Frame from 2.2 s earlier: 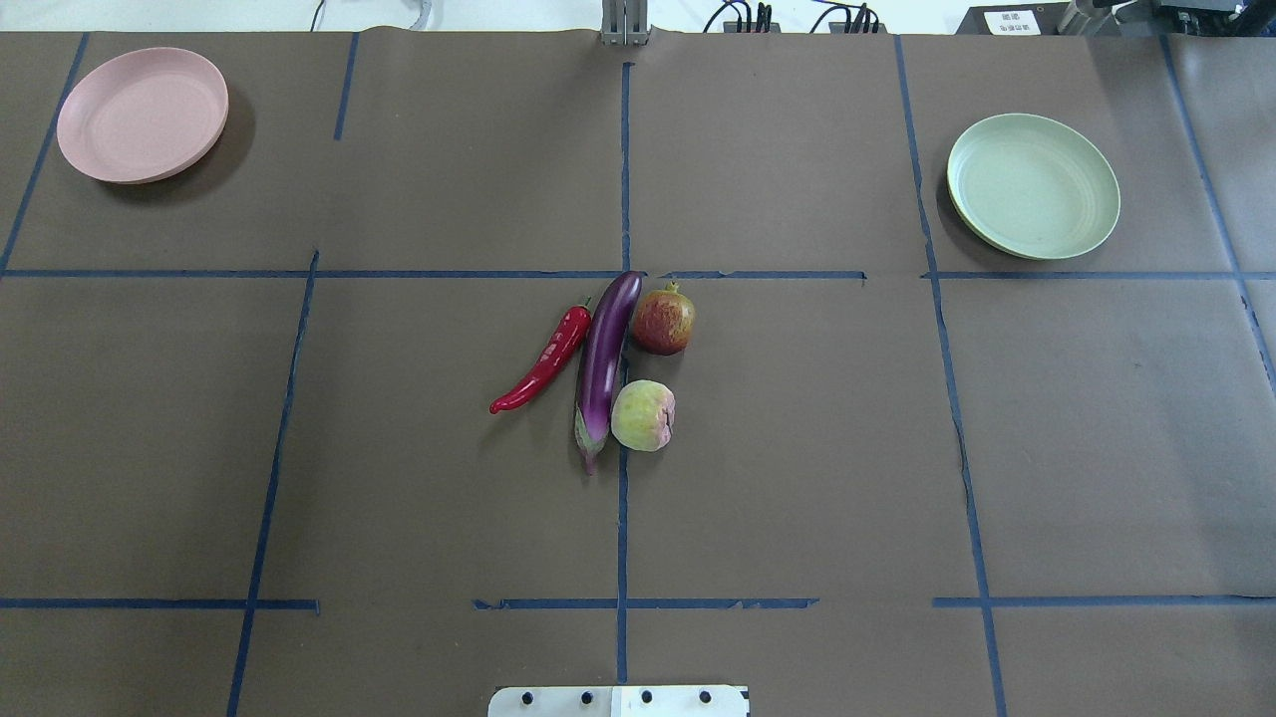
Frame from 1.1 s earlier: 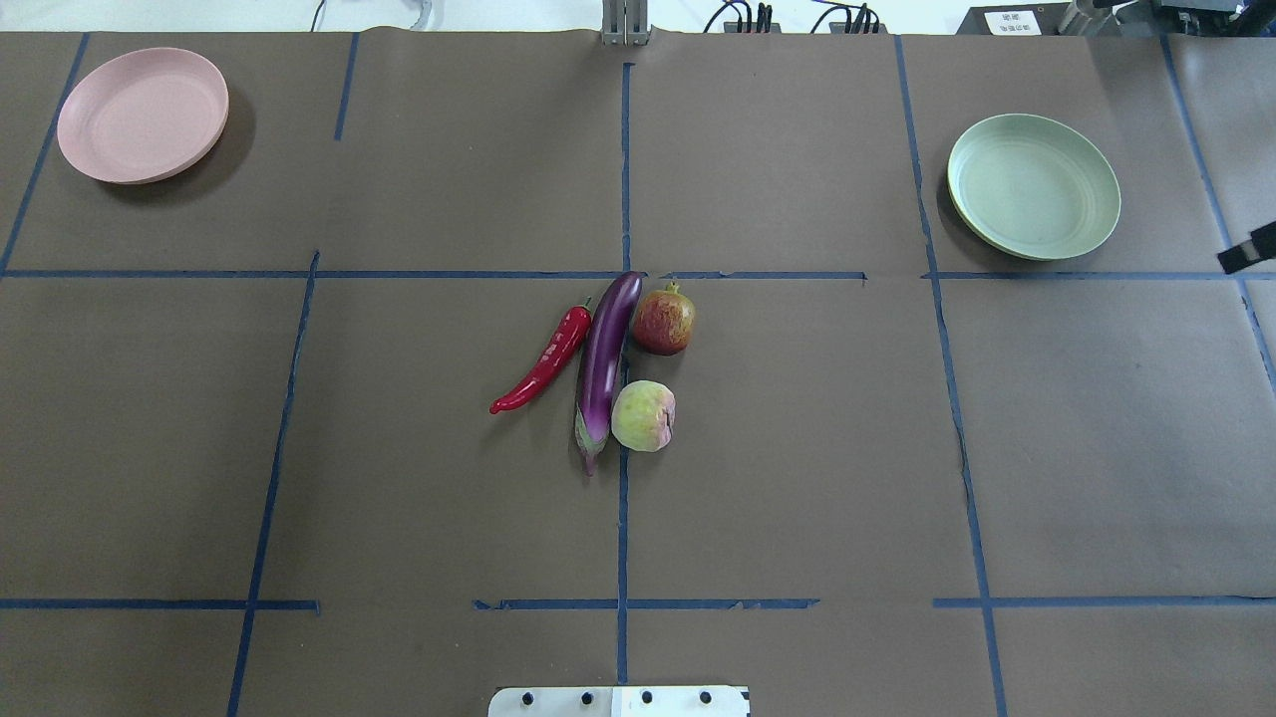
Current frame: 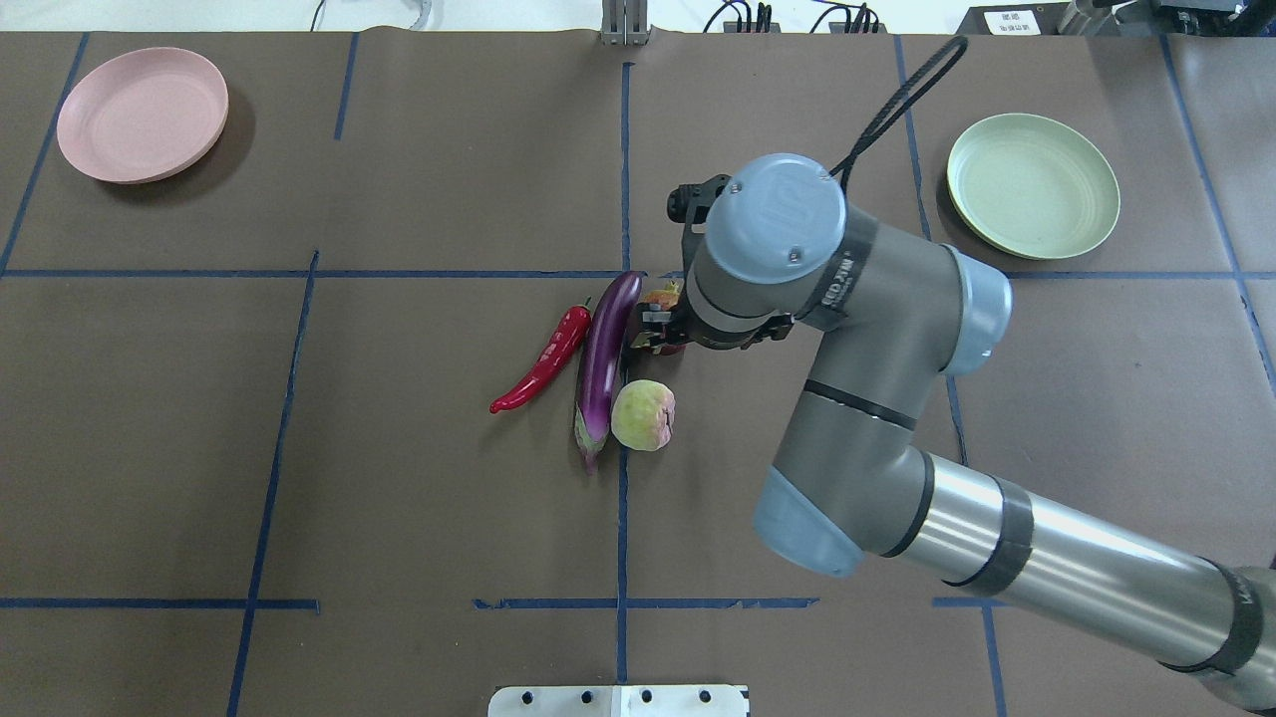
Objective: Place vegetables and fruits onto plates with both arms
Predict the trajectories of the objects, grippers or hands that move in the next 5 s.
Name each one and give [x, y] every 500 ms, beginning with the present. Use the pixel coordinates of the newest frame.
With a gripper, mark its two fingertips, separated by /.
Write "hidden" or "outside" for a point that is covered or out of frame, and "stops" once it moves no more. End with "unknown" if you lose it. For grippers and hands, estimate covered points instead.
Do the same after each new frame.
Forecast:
pale green peach: [642, 414] [642, 414] [642, 414] [642, 414] [657, 386] [735, 287] [905, 196] [1024, 173] [1069, 195] [1079, 214] [1079, 224]
robot's right gripper: [658, 346]/[738, 342] [606, 375]/[685, 368] [605, 396]/[680, 386] [605, 413]/[679, 402] [616, 394]/[673, 384] [697, 288]/[757, 274] [882, 186]/[936, 162] [1002, 173]/[1041, 150] [1042, 199]/[1078, 177] [1064, 219]/[1101, 199] [1052, 210]/[1104, 183]

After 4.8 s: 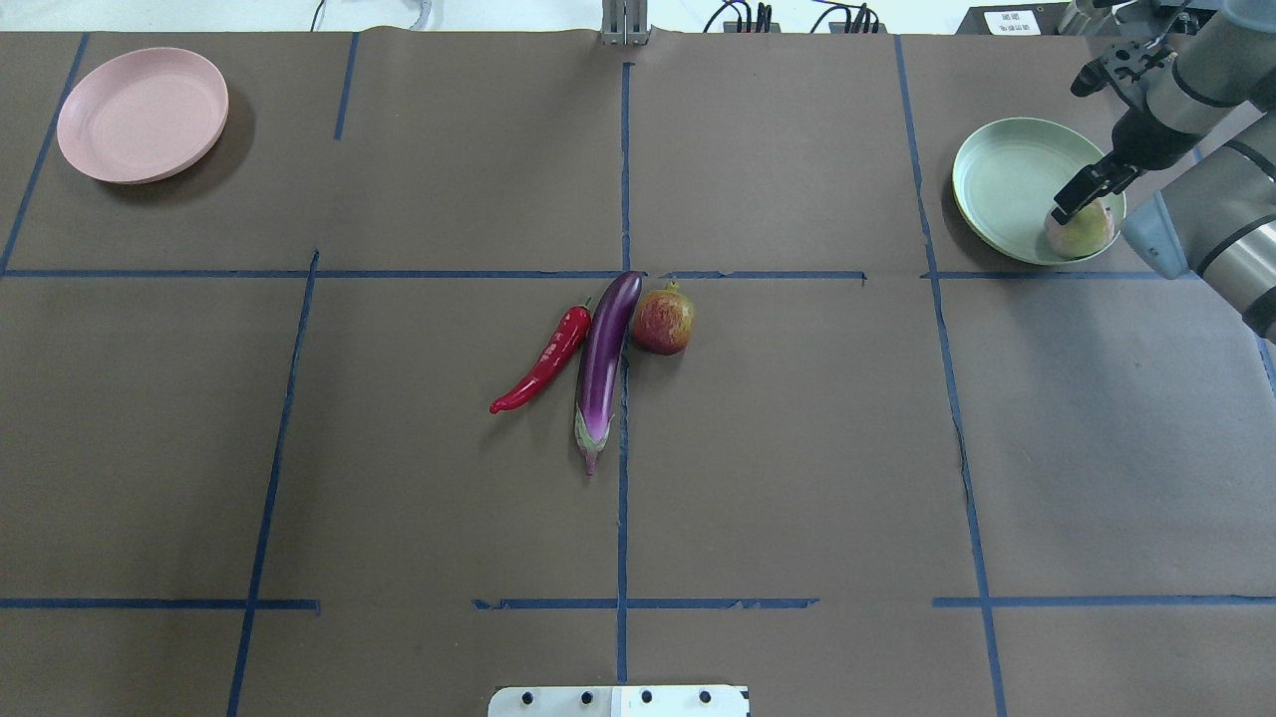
purple eggplant: [604, 366] [604, 366] [604, 366] [604, 366] [604, 366] [604, 366] [604, 366] [596, 349] [572, 299] [527, 240] [347, 122]
robot's left gripper: outside outside outside outside/[59, 245] [304, 317]/[378, 330] [486, 403]/[565, 405] [549, 418]/[625, 418] [561, 416]/[616, 417] [584, 410]/[610, 409] [525, 293]/[548, 287] [337, 158]/[361, 154]
robot's right gripper: [1055, 219]/[1103, 193] [1085, 174]/[1144, 152] [1242, 197]/outside outside outside outside outside outside outside outside outside

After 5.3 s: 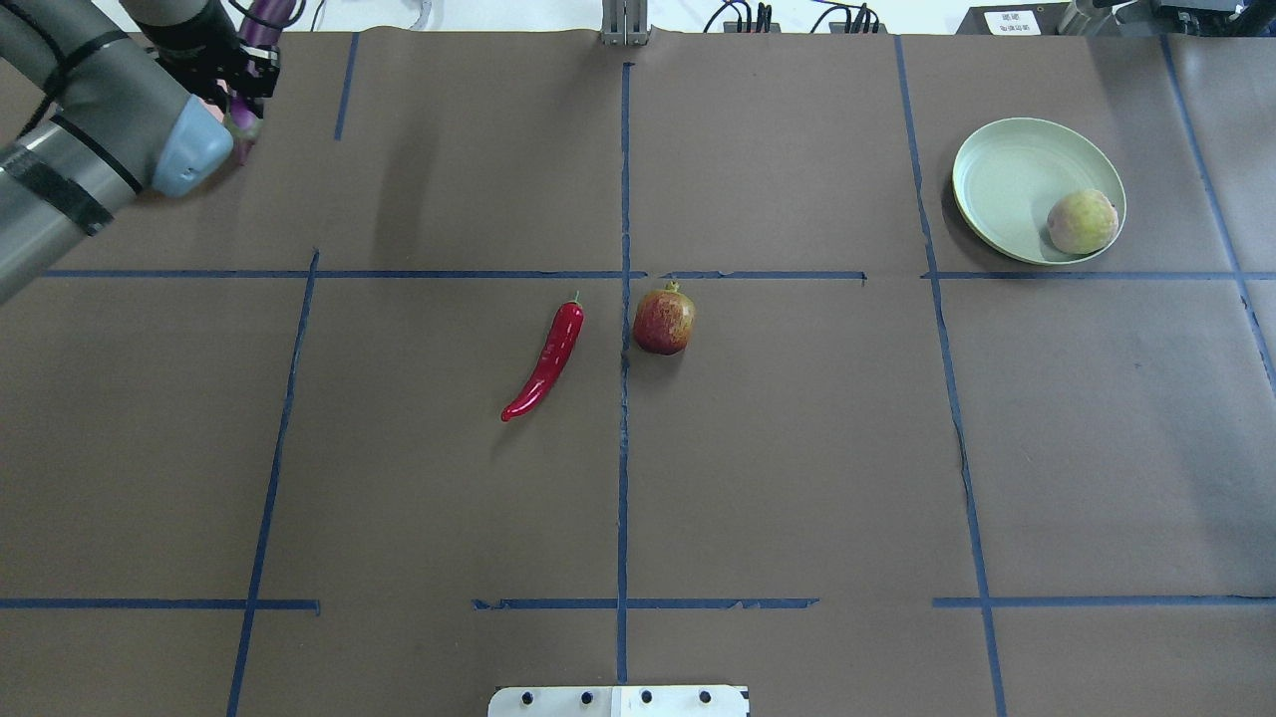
purple eggplant: [253, 60] [170, 83] [123, 95] [103, 94] [105, 99] stops
red pomegranate: [664, 319] [664, 319] [664, 319] [664, 319] [664, 319] [664, 319] [664, 319] [664, 319] [664, 319] [670, 311] [714, 259]
robot's left gripper: [234, 115]/[259, 115] [123, 120]/[147, 122] [91, 134]/[116, 137] [52, 120]/[111, 127] [46, 118]/[114, 124] [51, 115]/[119, 122] [54, 117]/[122, 123] [59, 116]/[128, 121] [59, 124]/[128, 129] [59, 129]/[127, 134] [63, 140]/[130, 146]
robot's right gripper: outside outside [1246, 272]/outside [1162, 241]/[1228, 229] [989, 225]/[1052, 210] [787, 248]/[861, 238] [632, 266]/[710, 270] [610, 291]/[684, 291] [624, 317]/[696, 309] [630, 329]/[697, 320] [653, 298]/[712, 288]

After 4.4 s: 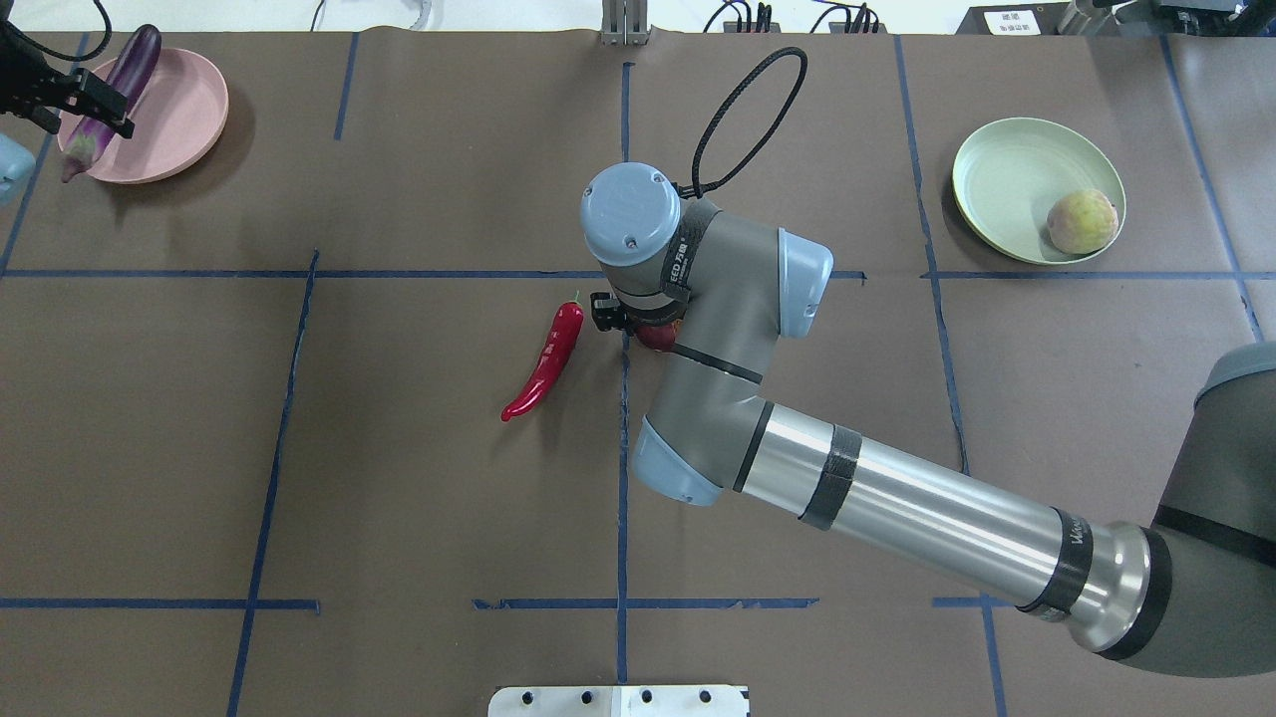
red pomegranate: [664, 319] [708, 266] [785, 218] [926, 180] [1006, 163] stops
robot's left gripper: [59, 128]/[127, 133] [62, 138]/[129, 144] [67, 143]/[134, 148] [70, 142]/[136, 148] [70, 142]/[137, 148] [79, 133]/[146, 138] [159, 139]/[224, 142] [310, 200]/[374, 200] [464, 267]/[532, 269] [541, 331]/[605, 335] [549, 344]/[598, 348]
robot's right gripper: [629, 329]/[697, 320] [645, 308]/[704, 299] [771, 214]/[829, 194] [952, 171]/[999, 145] [988, 181]/[1037, 152] [1024, 138]/[1085, 117] [1158, 148]/[1228, 136] outside outside stops

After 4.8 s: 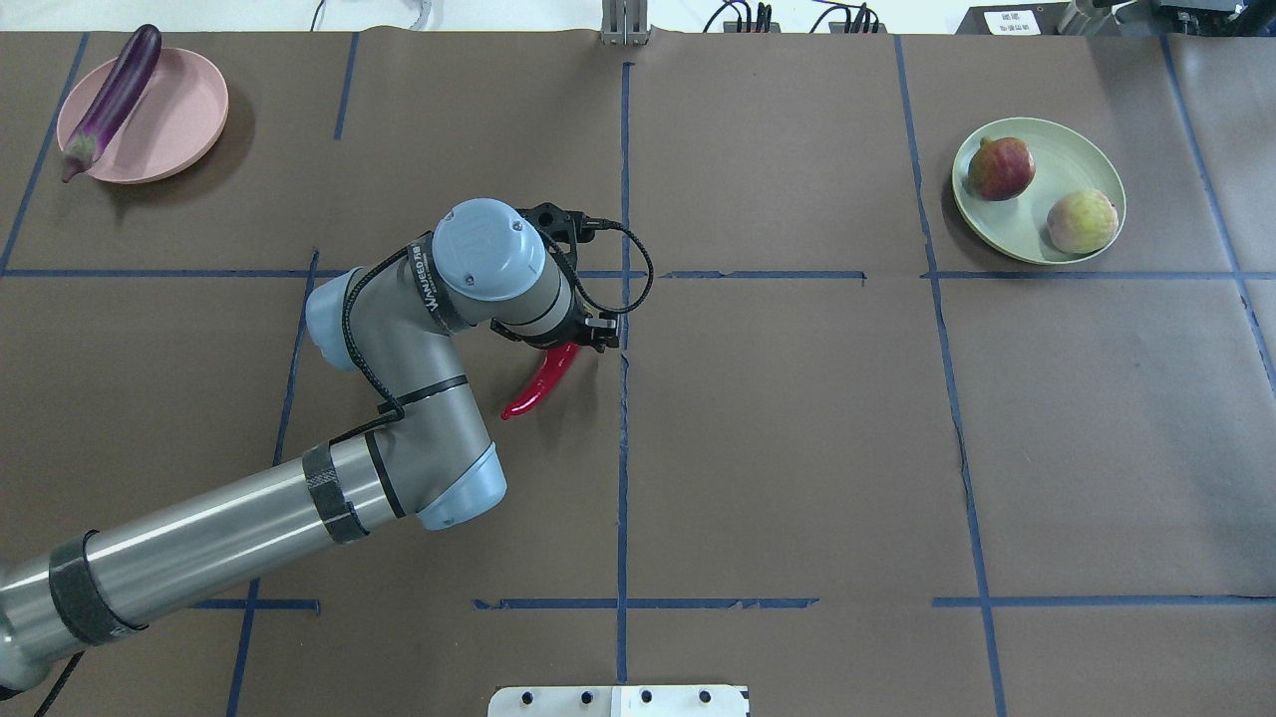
red chili pepper: [550, 363] [502, 311] [453, 259] [405, 208] [305, 174] [203, 141] [152, 128] stops
robot's left gripper: [549, 343]/[602, 347] [543, 347]/[591, 351] [542, 326]/[565, 327] [403, 200]/[427, 198] [192, 108]/[217, 112] [128, 91]/[155, 98] [92, 73]/[151, 97] [17, 69]/[90, 90] outside outside outside

